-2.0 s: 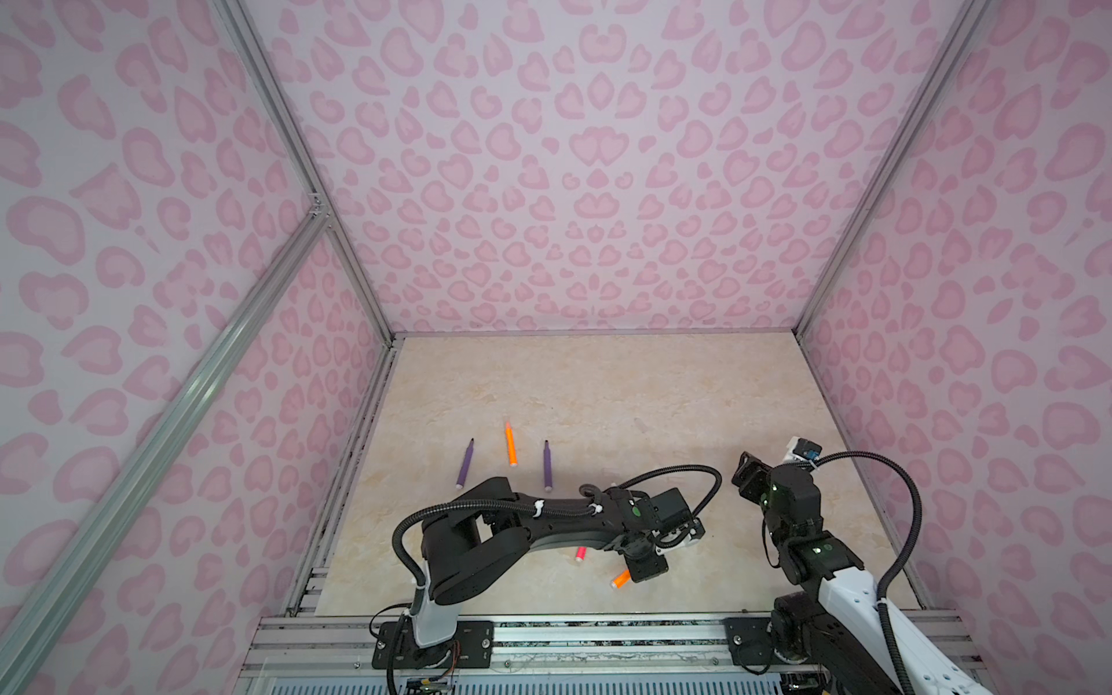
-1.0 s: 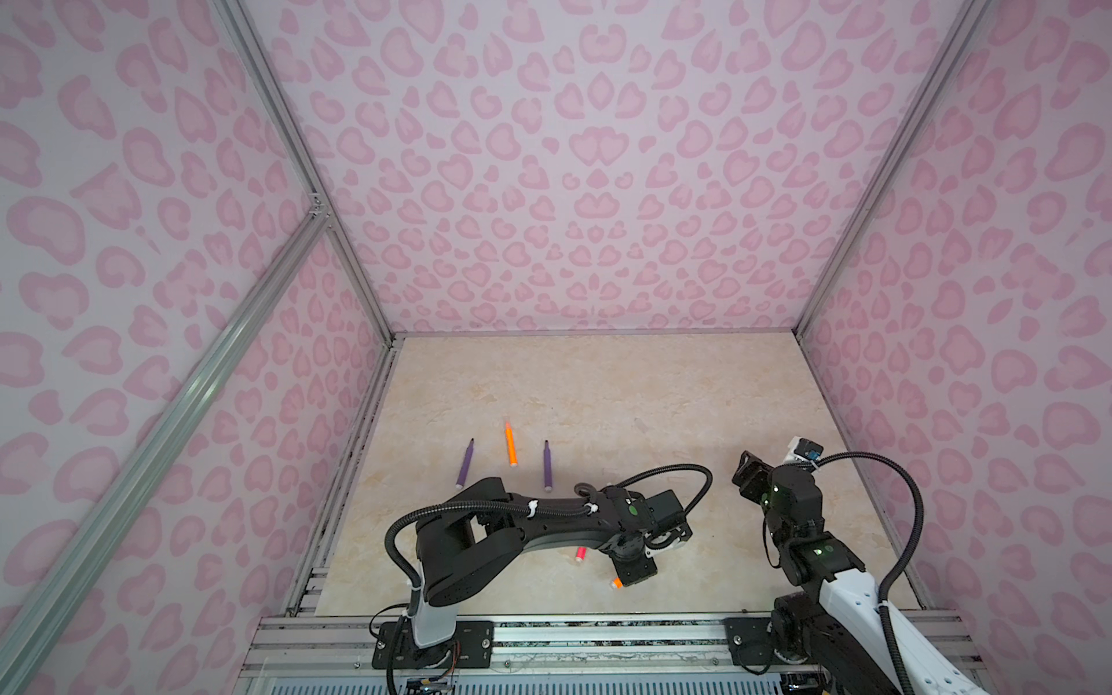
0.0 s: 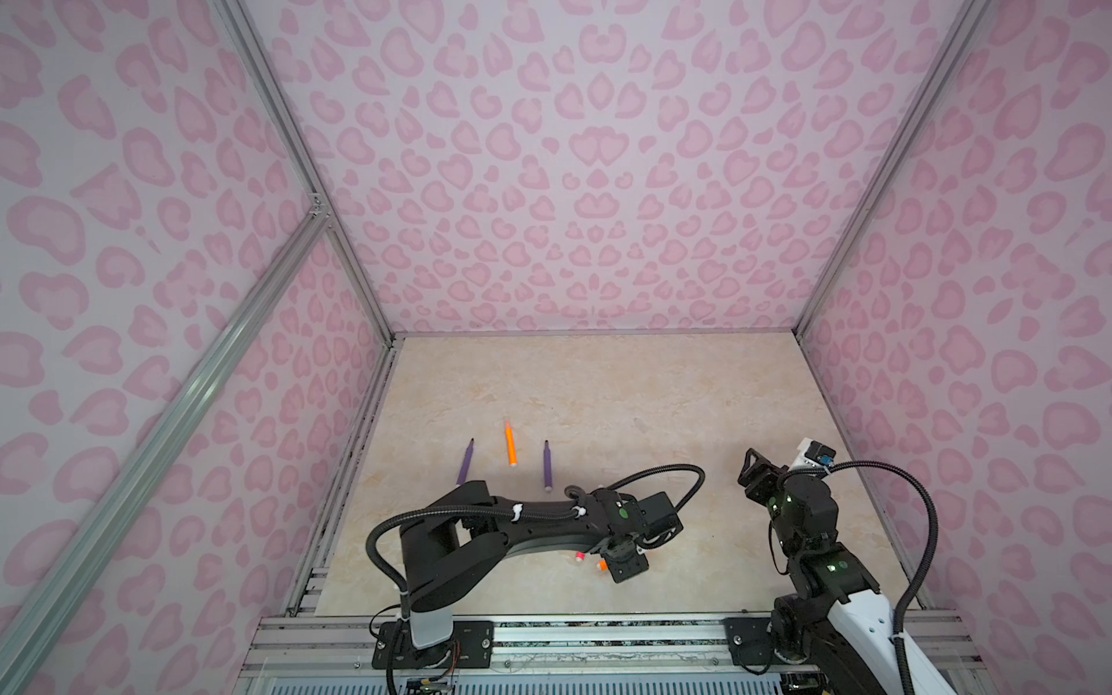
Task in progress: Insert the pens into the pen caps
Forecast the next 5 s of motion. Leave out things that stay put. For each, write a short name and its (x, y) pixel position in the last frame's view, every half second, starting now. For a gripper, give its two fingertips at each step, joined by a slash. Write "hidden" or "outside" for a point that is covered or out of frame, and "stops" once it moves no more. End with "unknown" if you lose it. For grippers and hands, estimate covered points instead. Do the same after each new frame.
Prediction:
orange pen: (629, 556) (639, 509) (650, 462) (659, 477) (660, 475) (656, 476) (653, 475) (650, 475) (650, 475) (593, 447) (546, 434)
robot's left gripper: (625, 556)/(626, 559) (627, 448)/(630, 450) (650, 474)/(653, 478) (660, 484)/(663, 488) (660, 484)/(662, 488) (655, 485)/(661, 493) (646, 478)/(659, 493) (646, 477)/(658, 492) (651, 484)/(652, 485) (599, 442)/(603, 444) (540, 430)/(545, 430)
robot's right gripper: (750, 451)/(781, 467) (708, 450)/(731, 455) (647, 458)/(670, 457) (661, 454)/(677, 454) (655, 458)/(656, 458) (642, 461)/(645, 461) (644, 457)/(647, 457) (643, 458)/(647, 458) (639, 458)/(643, 458) (662, 447)/(689, 450) (640, 445)/(667, 447)

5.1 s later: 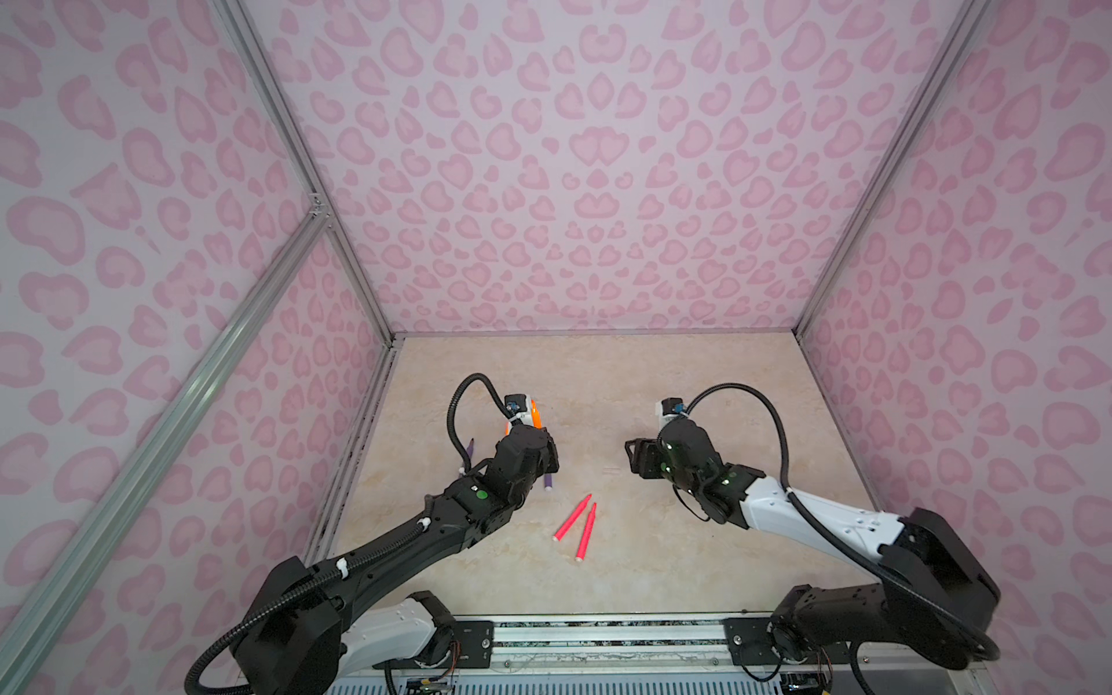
robot's right gripper: (627, 445)/(654, 445) (582, 463)/(608, 456) (582, 469)/(608, 461) (590, 474)/(610, 468) (597, 476)/(613, 470) (597, 477)/(621, 468) (614, 492)/(632, 486) (621, 480)/(637, 476) (618, 470)/(635, 467) (607, 459)/(625, 456) (605, 469)/(620, 466)

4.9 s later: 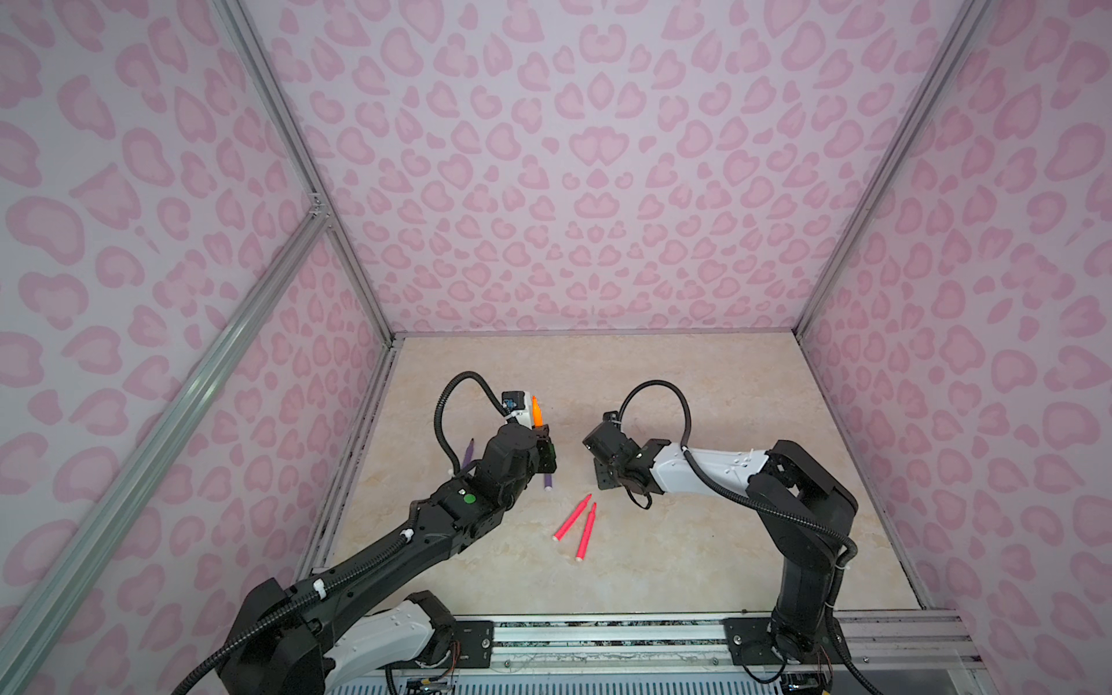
orange pen: (539, 431) (539, 431) (539, 431) (548, 431) (574, 435) (592, 444) (598, 449) (604, 452) stops
clear pen cap: hidden hidden hidden hidden hidden hidden hidden (665, 394) (639, 386) (623, 391) (613, 400)
robot's left gripper: (541, 427)/(546, 427) (542, 428)/(547, 428) (542, 428)/(547, 428) (548, 430)/(553, 431) (578, 434)/(583, 436) (597, 443)/(601, 446) (604, 446)/(609, 449) (609, 451)/(614, 454) stops
robot's right gripper: (604, 468)/(620, 465) (608, 469)/(618, 467) (609, 468)/(616, 467) (618, 460)/(623, 460) (643, 439)/(648, 439) (663, 390)/(667, 391) (675, 403)/(680, 404) (668, 380)/(673, 381) (639, 378)/(642, 379) (624, 388)/(628, 388) (609, 397)/(613, 397)

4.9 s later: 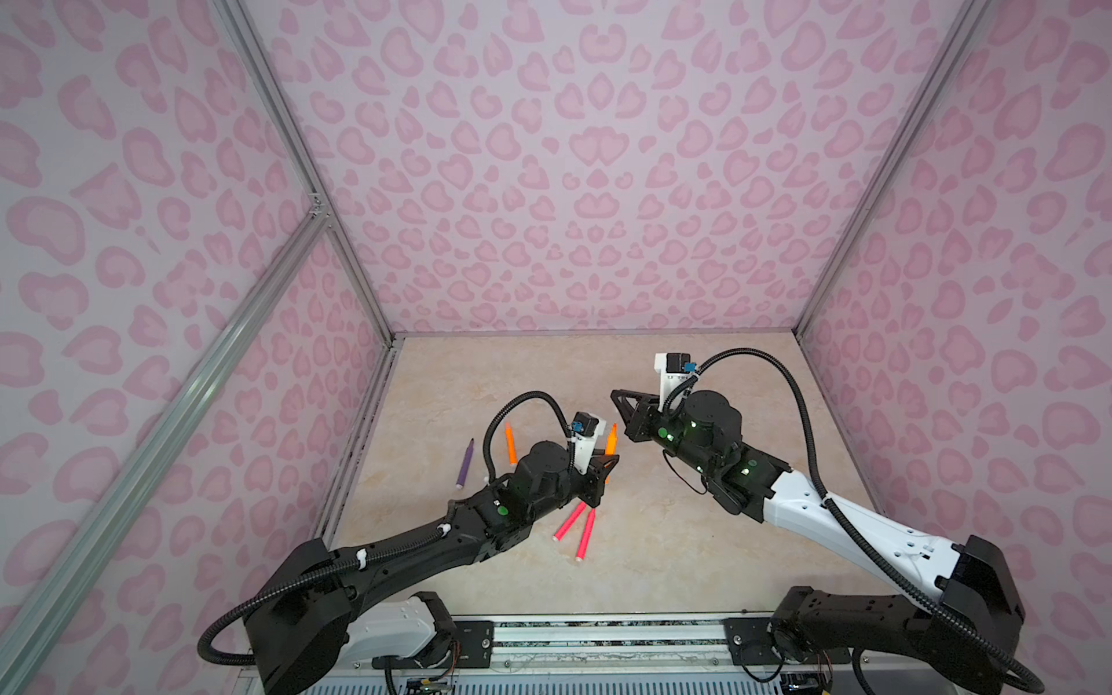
clear pen cap: (613, 398) (612, 406) (608, 412) (608, 419) (608, 425) (608, 430) (613, 433) (613, 424) stops
robot's right gripper: (612, 394)/(616, 394) (611, 402)/(615, 401) (608, 406)/(612, 406) (607, 415)/(612, 414) (606, 420)/(610, 420) (608, 426)/(611, 425) (615, 432)/(617, 430) (605, 420)/(618, 414) (605, 407)/(614, 404) (610, 403)/(611, 402) (602, 411)/(605, 410)

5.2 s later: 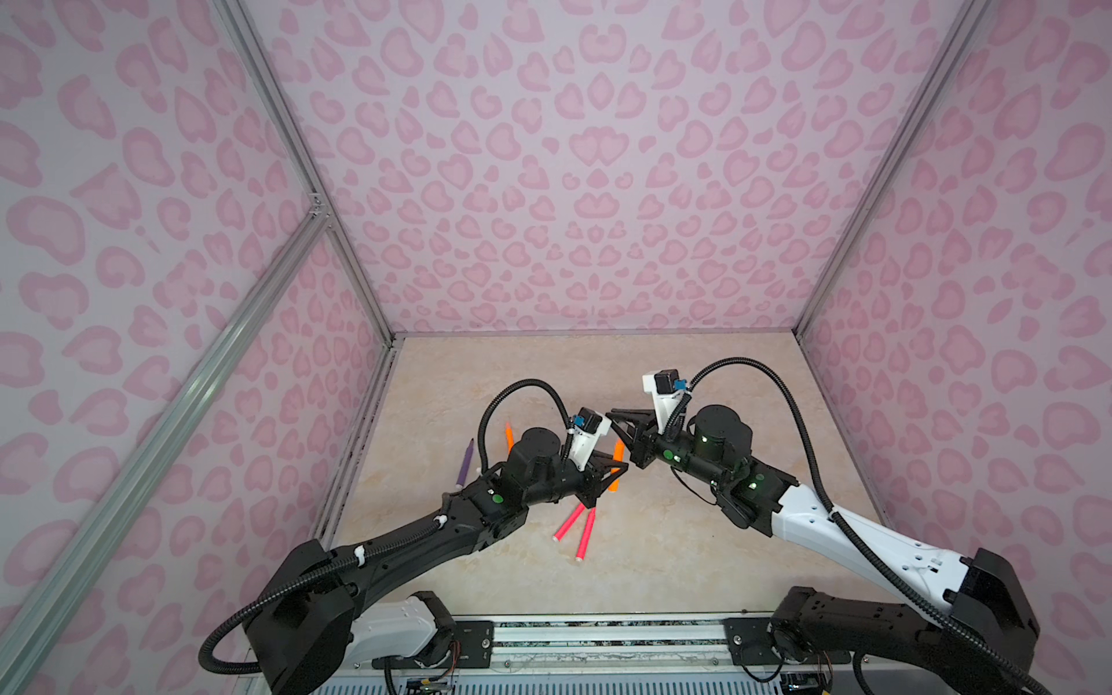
orange pen: (617, 462) (615, 487) (612, 495) (603, 480) (591, 460) (570, 445) (511, 443) (524, 442) stops
clear pen cap: (615, 426) (617, 450) (620, 460) (610, 447) (596, 427) (586, 412) hidden hidden hidden hidden hidden
robot's left gripper: (622, 461)/(625, 464) (621, 484)/(624, 487) (614, 489)/(617, 492) (607, 495)/(610, 498) (605, 501)/(608, 505) (567, 432)/(572, 433) (507, 433)/(512, 431) (520, 438)/(525, 437) (523, 441)/(528, 440) (514, 436)/(536, 432) (535, 421)/(563, 425)
robot's right gripper: (606, 418)/(609, 416) (607, 446)/(609, 444) (611, 454)/(614, 452) (605, 463)/(609, 461) (605, 473)/(609, 472) (623, 467)/(652, 461) (617, 454)/(650, 452) (610, 456)/(642, 453) (626, 448)/(659, 446) (652, 444)/(688, 444) (658, 435)/(696, 437)

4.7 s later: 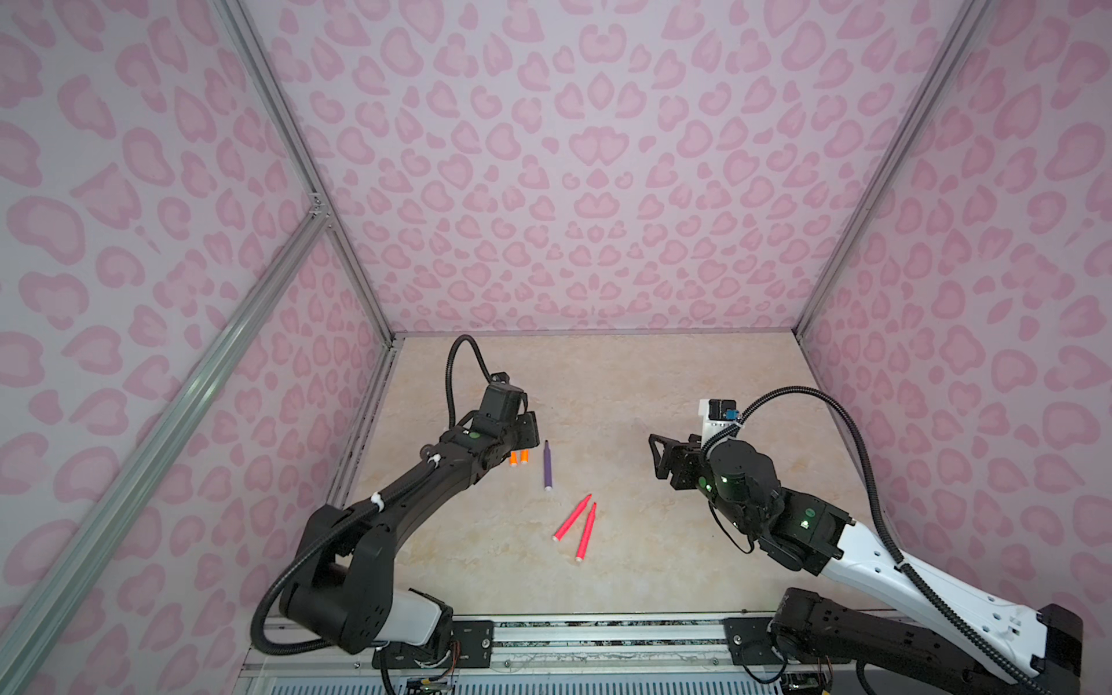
pink pen: (586, 532) (586, 532) (586, 532) (586, 532) (586, 532) (586, 532) (586, 531) (586, 530) (587, 529) (595, 482) (610, 447)
robot's left gripper: (510, 428)/(535, 425) (555, 424)/(581, 433) (555, 479)/(578, 487) (566, 520)/(585, 531) (585, 524)/(602, 534) (588, 521)/(602, 529) (580, 528)/(593, 535) (588, 529)/(595, 533) (589, 532)/(593, 533) (614, 456)/(617, 457) (614, 440)/(617, 441)
robot's right gripper: (651, 437)/(688, 437) (662, 430)/(700, 433) (697, 419)/(732, 431) (710, 407)/(741, 420) (711, 407)/(748, 420) (721, 408)/(758, 423) (719, 408)/(756, 423) (720, 409)/(757, 423) (717, 409)/(754, 424) (710, 417)/(741, 433) (647, 423)/(673, 430)

